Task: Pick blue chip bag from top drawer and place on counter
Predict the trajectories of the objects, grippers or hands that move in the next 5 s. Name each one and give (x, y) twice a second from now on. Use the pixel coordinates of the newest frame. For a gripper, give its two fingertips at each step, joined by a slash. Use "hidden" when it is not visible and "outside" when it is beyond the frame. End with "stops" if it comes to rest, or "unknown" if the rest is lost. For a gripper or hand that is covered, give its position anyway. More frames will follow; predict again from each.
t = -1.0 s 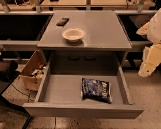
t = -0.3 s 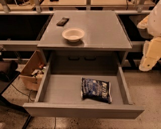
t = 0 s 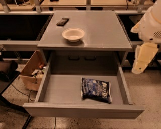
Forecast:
blue chip bag: (96, 90) (96, 90) (96, 90) (96, 90) (96, 90) (96, 90) (95, 89) (95, 83) (95, 66) (99, 49) (109, 30)
robot gripper: (136, 72)/(132, 31) (119, 89)/(116, 58) (109, 96)/(108, 70) (103, 98)/(103, 74) (96, 100)/(98, 79) (95, 98)/(97, 83) (95, 95)/(96, 87) (94, 88)/(95, 84) (95, 71)/(96, 67) (99, 54)/(100, 50) (108, 36)/(108, 32)

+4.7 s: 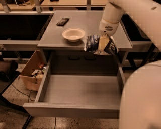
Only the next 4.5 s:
blue chip bag: (101, 45) (112, 23) (115, 22) (114, 30) (109, 34) (105, 36) stops
robot gripper: (101, 50)/(101, 46) (112, 28)/(112, 25) (114, 27)/(114, 23) (112, 35)/(112, 31) (108, 39)/(108, 36) (104, 42)/(104, 37) (103, 43)/(103, 35) (102, 46)/(103, 30) (104, 44)/(107, 22) (106, 40)/(110, 17)

